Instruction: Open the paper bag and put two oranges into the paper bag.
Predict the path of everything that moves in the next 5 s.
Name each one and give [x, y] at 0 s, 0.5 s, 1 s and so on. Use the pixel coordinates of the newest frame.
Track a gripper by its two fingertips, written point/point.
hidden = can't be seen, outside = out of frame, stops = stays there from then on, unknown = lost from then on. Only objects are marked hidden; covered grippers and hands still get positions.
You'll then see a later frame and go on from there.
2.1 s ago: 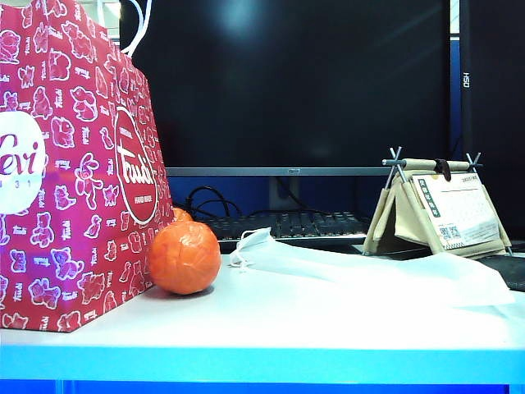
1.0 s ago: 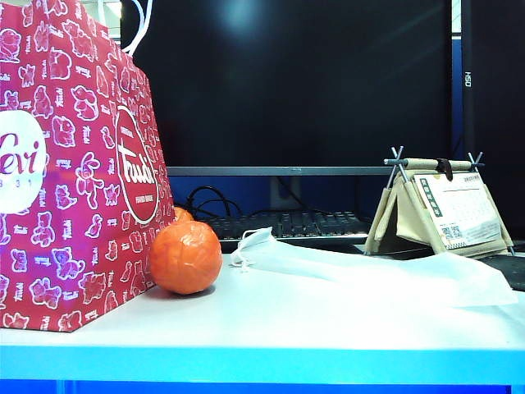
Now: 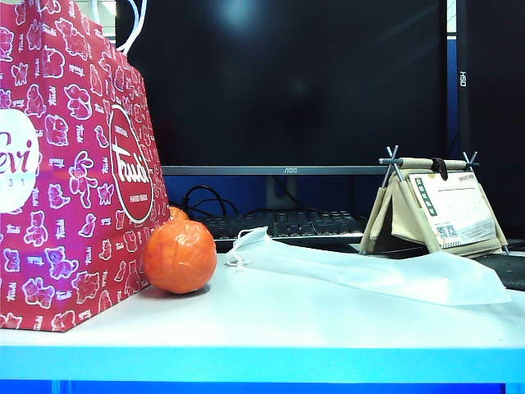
orange: [183, 257] [183, 257] [183, 257] [183, 257] [171, 257] [147, 258] [139, 261] [138, 262] [137, 229] [139, 158] hidden
right gripper: outside [277, 1]/[296, 51] [237, 34]/[263, 97] [191, 109]/[228, 163] [155, 178]/[206, 220] [120, 219]/[179, 249] [91, 233]/[155, 261] [87, 250]/[151, 277] [88, 223]/[148, 250] [95, 152]/[149, 181] outside

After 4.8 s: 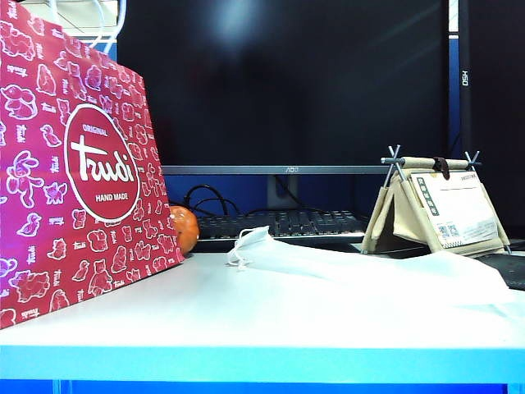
red patterned paper bag: [71, 167] [79, 164] [92, 158] [84, 160] [78, 163] [77, 164] [80, 162] [84, 159] [78, 164] [76, 167] [82, 160]
orange: [173, 231] [185, 231] [204, 231] [211, 232] [215, 233] [214, 233] [216, 233] [222, 234] [222, 234] [221, 234] [216, 235]
right gripper: outside outside outside outside [80, 22]/[121, 49] [68, 12]/[116, 47] [66, 4]/[113, 41] outside [208, 128]/[250, 140] [201, 175]/[245, 185] [195, 217]/[238, 227]

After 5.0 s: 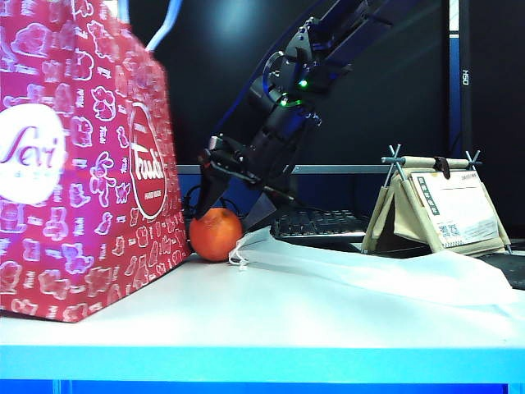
red patterned paper bag: [83, 159] [93, 129] [85, 141] [90, 162] [95, 161] [97, 160] [95, 161] [94, 163] [96, 158] [117, 135] [130, 111]
orange: [216, 235] [219, 232] [220, 209] [230, 90] hidden hidden [156, 10] hidden hidden hidden hidden
right gripper: [195, 218]/[238, 229] [198, 242]/[237, 246] [200, 215]/[243, 218] [208, 97]/[256, 103] outside outside [131, 12]/[159, 33] [129, 14]/[164, 38] [125, 18]/[172, 46] outside outside

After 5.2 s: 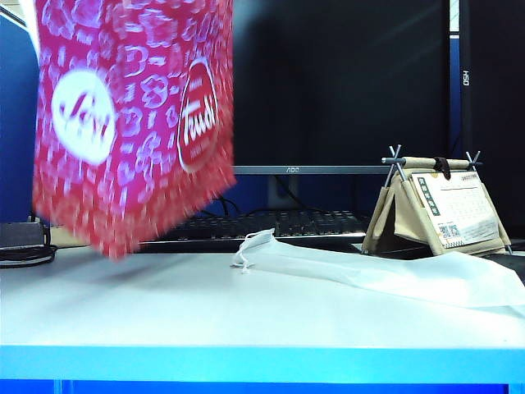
red patterned paper bag: [133, 103] [153, 44] [150, 28] [130, 23] [109, 68] [97, 126] [91, 148] [92, 153] [89, 163] stops
left gripper: outside outside outside outside outside outside outside [20, 29]/[39, 18] [16, 34]/[52, 15] outside outside

